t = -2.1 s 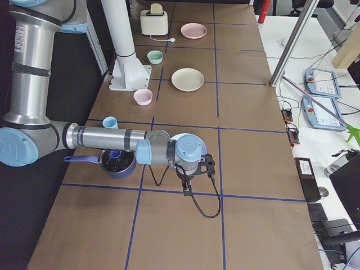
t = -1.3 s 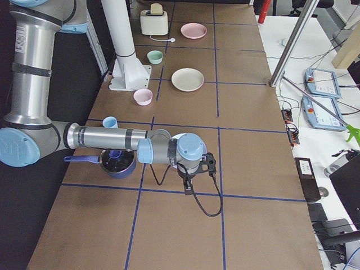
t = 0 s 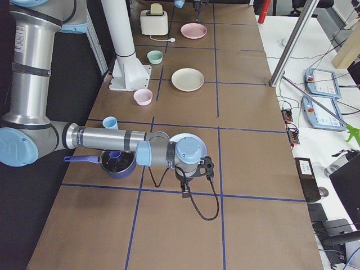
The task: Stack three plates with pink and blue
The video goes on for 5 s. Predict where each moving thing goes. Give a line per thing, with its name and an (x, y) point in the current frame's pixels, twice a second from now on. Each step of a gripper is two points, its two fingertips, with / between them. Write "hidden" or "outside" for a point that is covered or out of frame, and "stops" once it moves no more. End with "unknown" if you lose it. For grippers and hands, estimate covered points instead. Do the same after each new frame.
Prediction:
pink plate: (193, 30) (193, 31) (193, 32) (197, 34) (197, 45) (194, 63) (188, 72) (188, 76) (187, 79) stops
robot's left gripper: (194, 23)/(194, 27) (193, 27)/(192, 30) (192, 30)/(192, 30) (194, 30)/(194, 30) (197, 40)/(197, 40) (191, 56)/(191, 56) (184, 65)/(184, 66) (183, 69)/(183, 69) (185, 69)/(185, 70) (192, 52)/(191, 57) (200, 22)/(196, 27)

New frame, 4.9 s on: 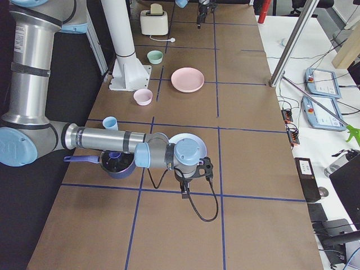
blue plate: (186, 151) (186, 151) (186, 151) (186, 151) (186, 150) (186, 150) (189, 140) (198, 114) (197, 93) (193, 76) (191, 77)
robot's left gripper: (200, 27)/(196, 32) (195, 2)/(191, 6) outside stops
robot's right gripper: (182, 174)/(184, 193) (184, 170)/(186, 189) (187, 160)/(187, 178) (186, 162)/(184, 178) (183, 164)/(182, 177) (184, 166)/(184, 173) (185, 164)/(185, 165) (194, 130)/(194, 131) (194, 98)/(194, 99) (187, 86)/(187, 87) (185, 84)/(184, 87)

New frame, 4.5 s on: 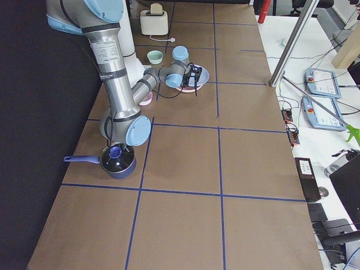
robot's right gripper: (187, 86)/(187, 87) (185, 84)/(184, 87) (191, 82)/(188, 92) (209, 99)/(208, 112) (206, 137)/(209, 153) (180, 168)/(182, 187) (173, 174)/(174, 194) stops

